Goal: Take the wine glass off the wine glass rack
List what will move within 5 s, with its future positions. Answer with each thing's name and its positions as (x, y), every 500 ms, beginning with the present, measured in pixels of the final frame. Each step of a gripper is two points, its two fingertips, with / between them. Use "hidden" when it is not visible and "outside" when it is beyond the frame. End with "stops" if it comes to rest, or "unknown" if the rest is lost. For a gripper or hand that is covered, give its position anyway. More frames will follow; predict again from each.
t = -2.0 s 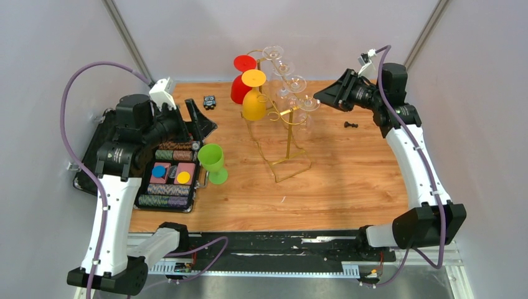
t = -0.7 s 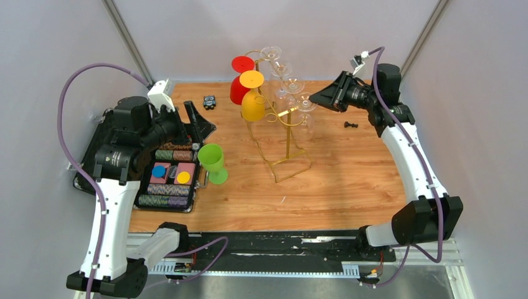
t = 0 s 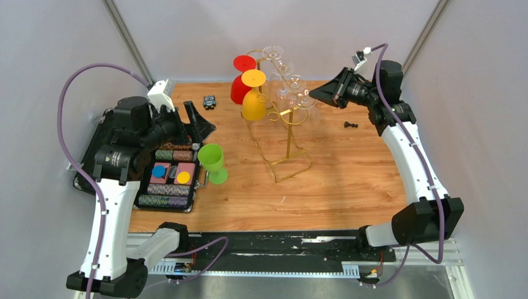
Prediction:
clear wine glass: (304, 109) (311, 107) (321, 104) (324, 121) (312, 145) (283, 166) (267, 162) (251, 153) (232, 146) (220, 140) (220, 135)
robot's left gripper: (192, 127)/(214, 126) (192, 127)/(213, 126) (191, 128)/(213, 127) (192, 130)/(214, 129) (192, 138)/(213, 137) (196, 149)/(215, 146) (211, 156)/(224, 151) (221, 159)/(228, 150) (225, 159)/(229, 147) (228, 156)/(229, 148) (229, 152)/(229, 152)
robot's right gripper: (310, 92)/(310, 93) (316, 88)/(316, 88) (326, 86)/(326, 86) (329, 103)/(329, 103) (317, 135)/(318, 135) (284, 161)/(285, 161) (269, 159)/(269, 159) (252, 160)/(253, 159) (235, 163)/(235, 162) (225, 167)/(225, 166) (222, 167)/(222, 166)

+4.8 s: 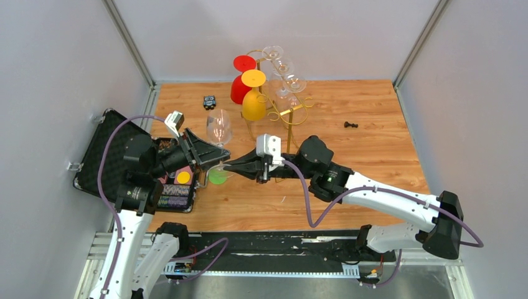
clear wine glass: (219, 137) (221, 133) (226, 141) (233, 151) (244, 173) (248, 187) (249, 188) (251, 188) (259, 187) (278, 188) (309, 185)
robot's left gripper: (229, 154)/(229, 150) (229, 153)/(229, 152) (231, 158)/(232, 158) (235, 176)/(235, 176) (238, 199)/(239, 200) (239, 208)/(239, 209) (241, 208)/(241, 209) (242, 206)/(242, 207) (242, 191)/(246, 209) (233, 172)/(245, 190) (223, 166)/(237, 184)
robot's right gripper: (223, 167)/(223, 166) (223, 171)/(224, 161) (242, 172)/(248, 145) (255, 168)/(262, 140) (276, 177)/(278, 152) (280, 191)/(276, 168) (273, 192)/(269, 178) (270, 187)/(270, 186) (272, 188)/(272, 187) (289, 191)/(289, 190) (315, 184)/(316, 183)

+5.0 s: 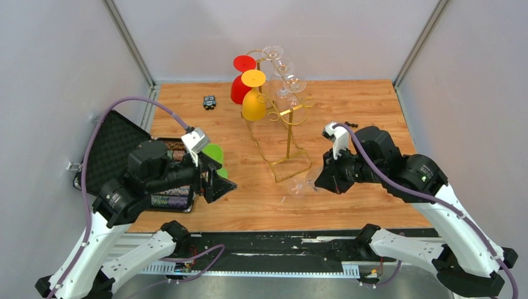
clear wine glass: (311, 184) (342, 158) (360, 142) (364, 133) (364, 128) stops
robot's left gripper: (223, 166)/(237, 184) (219, 166)/(234, 185) (219, 165)/(234, 183) (217, 164)/(234, 179) (217, 163)/(235, 178) (216, 159)/(235, 172) (211, 134)/(235, 141) (211, 110)/(235, 110) (225, 93)/(239, 87) (236, 87)/(244, 79) (242, 86)/(247, 79)
robot's right gripper: (316, 183)/(317, 182) (343, 151)/(345, 151) (359, 133)/(361, 134) (365, 120)/(366, 121) (363, 118)/(367, 119) (364, 101)/(378, 106) (368, 89)/(385, 96) (354, 94)/(370, 98) (342, 119)/(358, 115) (339, 126)/(355, 120) (340, 127)/(357, 121)

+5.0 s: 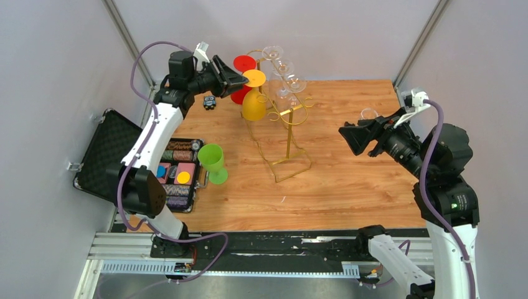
yellow wine glass: (254, 98) (254, 98) (253, 98) (250, 97) (249, 96) (250, 94) (246, 93) (240, 93) (234, 92) (231, 99) (239, 123)
robot's left gripper: (242, 86)/(247, 79) (243, 82)/(247, 77) (244, 79)/(247, 75) (245, 76)/(247, 73) (251, 75)/(252, 72) (252, 76)/(252, 76) (249, 73)/(249, 73) (240, 71)/(240, 71) (230, 70)/(230, 70) (230, 81)/(230, 81) (237, 110)/(237, 110)
robot's right gripper: (340, 127)/(357, 121) (340, 127)/(357, 121) (340, 126)/(356, 120) (340, 127)/(357, 121) (340, 128)/(357, 121) (340, 129)/(356, 122) (340, 129)/(356, 122) (339, 128)/(355, 121) (336, 124)/(352, 118) (336, 122)/(354, 116) (328, 127)/(344, 122)

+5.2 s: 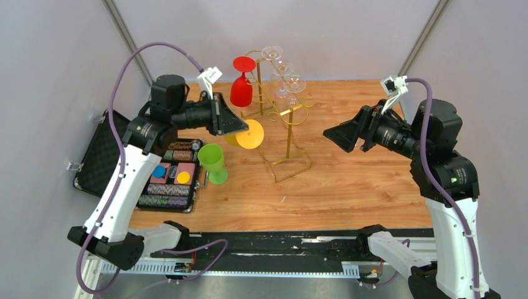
yellow wine glass: (243, 134) (254, 159) (265, 174) (269, 177) (266, 175) (263, 172) (269, 169) (277, 165) (284, 162) (278, 161) (273, 160)
robot's left gripper: (247, 126)/(247, 126) (257, 160)/(257, 160) (276, 188)/(276, 188) (286, 200)/(286, 200) (286, 204)/(286, 204) (285, 199)/(285, 199) (278, 185)/(292, 212) (262, 160)/(280, 181) (243, 144)/(264, 155) (231, 142)/(250, 144) (235, 152)/(252, 152)
robot's right gripper: (325, 131)/(339, 125) (308, 145)/(318, 142) (285, 168)/(295, 165) (274, 188)/(286, 186) (267, 198)/(276, 196) (269, 195)/(270, 195) (270, 191)/(271, 191) (282, 185)/(283, 184) (293, 180)/(295, 179) (295, 179)/(296, 178) (287, 172)/(287, 170)

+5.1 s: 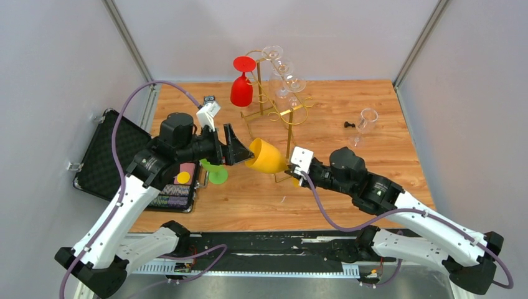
yellow wine glass: (271, 159) (265, 159) (263, 159) (256, 151) (242, 133) (228, 122) (219, 120) (216, 124) (215, 125) stops
robot's left gripper: (237, 154)/(253, 154) (243, 158)/(251, 159) (248, 159)/(248, 159) (239, 148)/(239, 148) (226, 132)/(226, 132) (214, 122)/(214, 122) (203, 118)/(203, 118) (203, 122)/(203, 122) (202, 124)/(202, 124) (198, 121)/(205, 120) (191, 110)/(208, 108)
robot's right gripper: (285, 171)/(286, 169) (279, 167)/(279, 166) (279, 168)/(280, 166) (285, 170)/(293, 153) (292, 172)/(303, 153) (294, 175)/(309, 158) (296, 183)/(310, 167) (298, 187)/(313, 172) stops

